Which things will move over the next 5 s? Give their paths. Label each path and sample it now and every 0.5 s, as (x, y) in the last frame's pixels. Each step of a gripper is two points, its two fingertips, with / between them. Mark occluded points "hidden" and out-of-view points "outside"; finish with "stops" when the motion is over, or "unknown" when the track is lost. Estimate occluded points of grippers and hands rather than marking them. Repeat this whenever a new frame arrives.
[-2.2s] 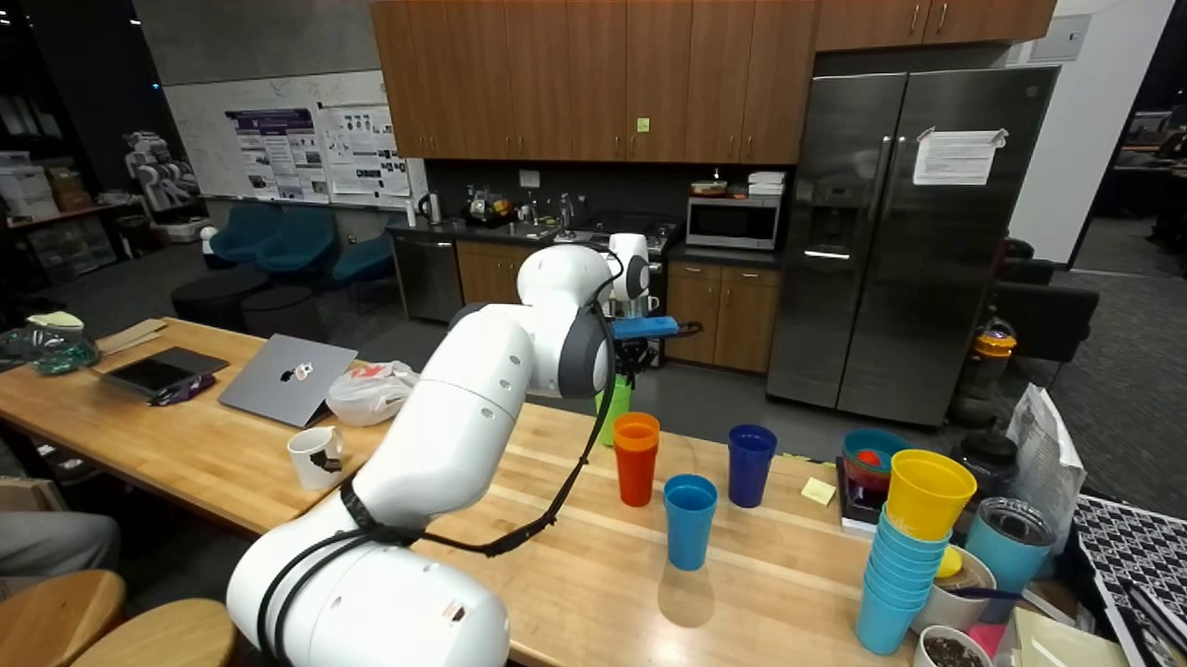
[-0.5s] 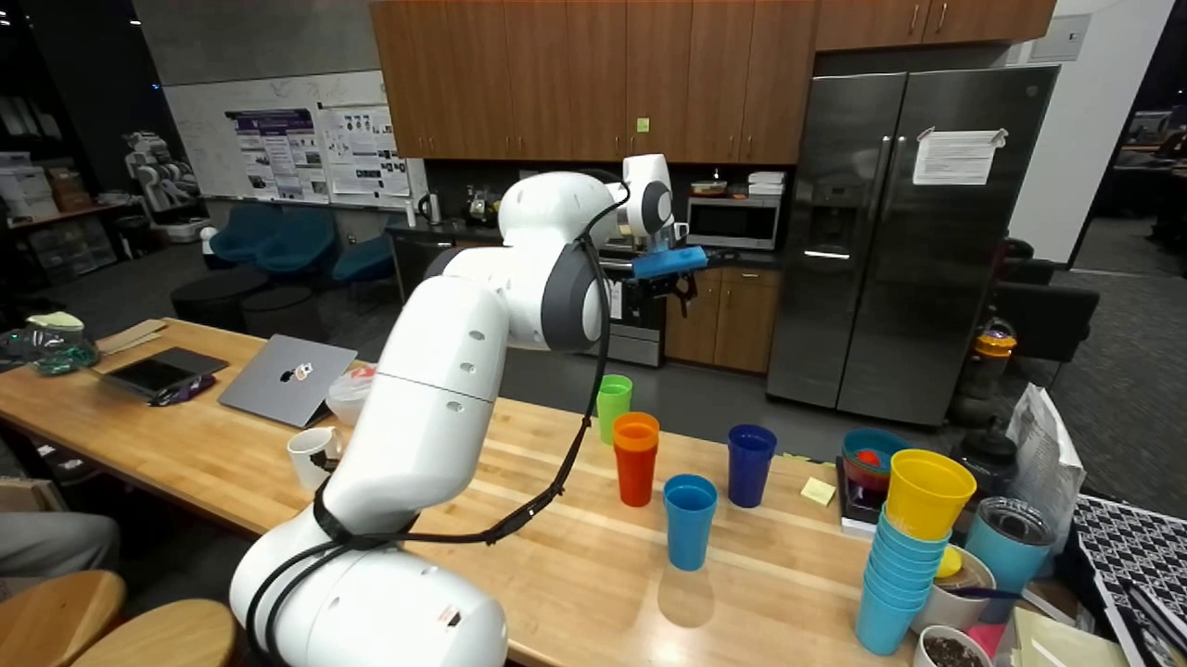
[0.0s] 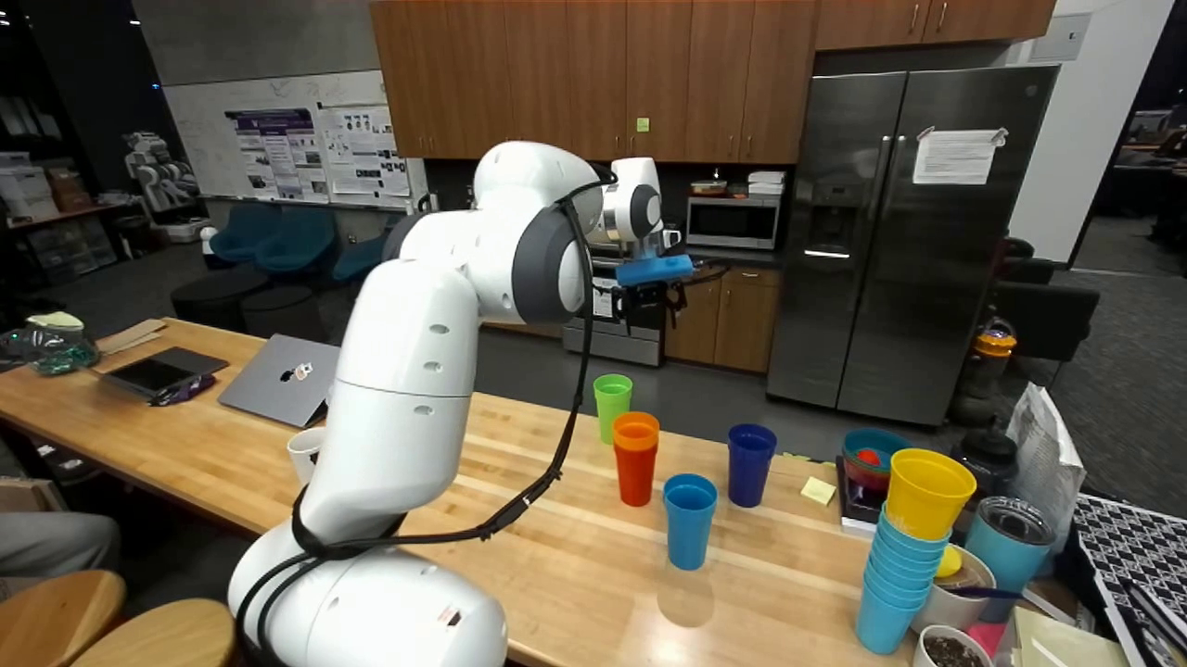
gripper: (672, 327)/(631, 333) (660, 357)/(617, 362) (656, 414)/(610, 415) (682, 412)/(633, 412) (680, 421)/(631, 419) (682, 433)/(632, 430) (689, 437)/(639, 433) (689, 435)/(640, 430) (697, 424)/(649, 420) stops

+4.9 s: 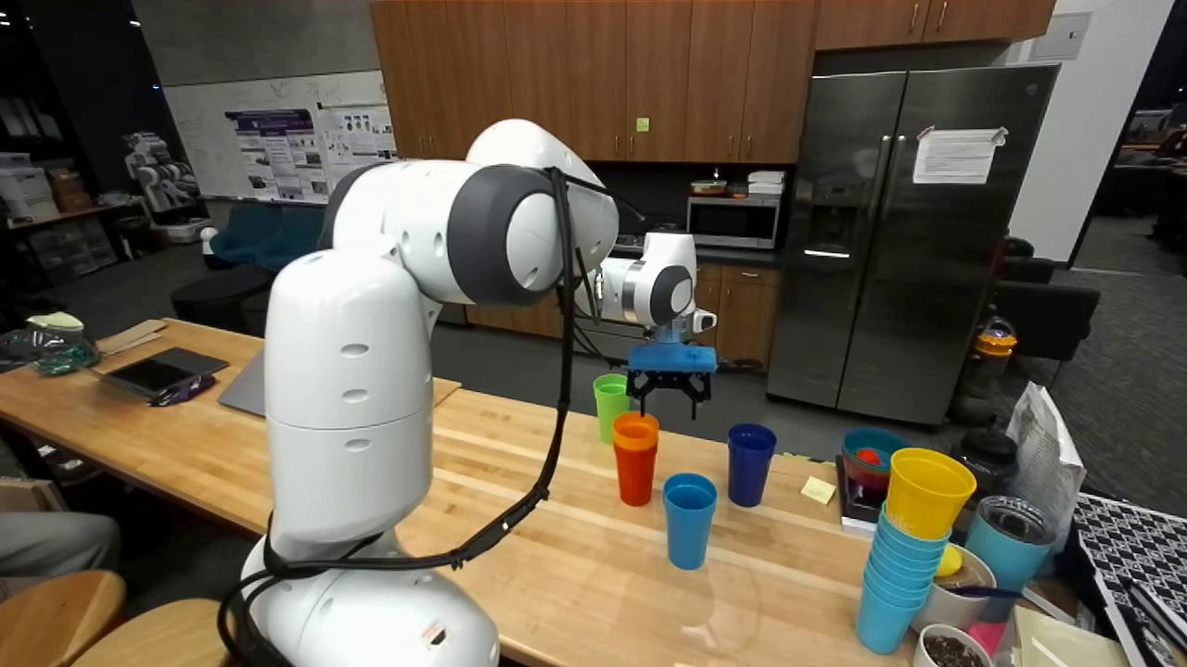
orange plastic cup: (636, 452) (636, 452) (636, 452) (637, 448) (637, 441) (638, 434) (641, 414) (640, 392) (633, 375) (614, 370) (591, 380)
gripper: (692, 417)/(646, 415) (687, 423)/(642, 420) (679, 426)/(635, 424) (666, 431)/(646, 430) (658, 426)/(657, 426) (661, 417)/(659, 417) (665, 396)/(663, 396) (671, 368)/(669, 368) (661, 349)/(659, 350) (634, 345)/(633, 345) (610, 353)/(609, 354)

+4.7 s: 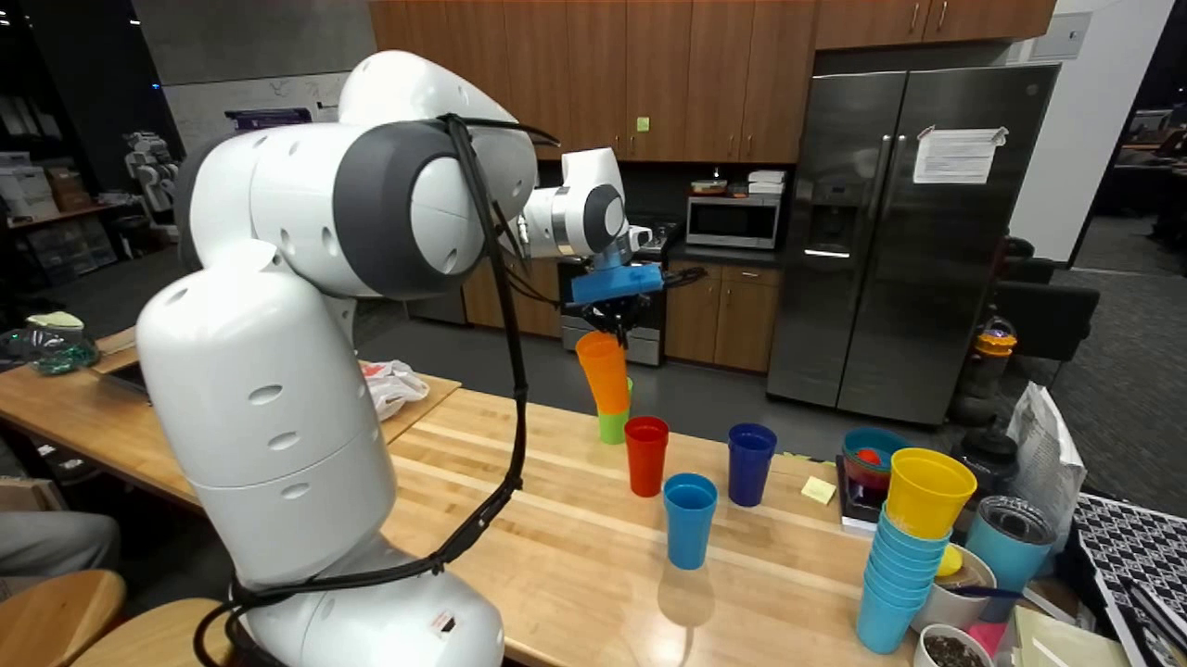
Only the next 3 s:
orange plastic cup: (605, 371) (584, 384) (575, 415) (572, 434) (570, 453) (574, 464) (575, 465)
gripper: (625, 347)/(624, 347) (604, 361)/(603, 361) (596, 391)/(594, 391) (594, 410)/(592, 411) (591, 427)/(590, 428) (595, 434)/(584, 435) (615, 423)/(582, 427)

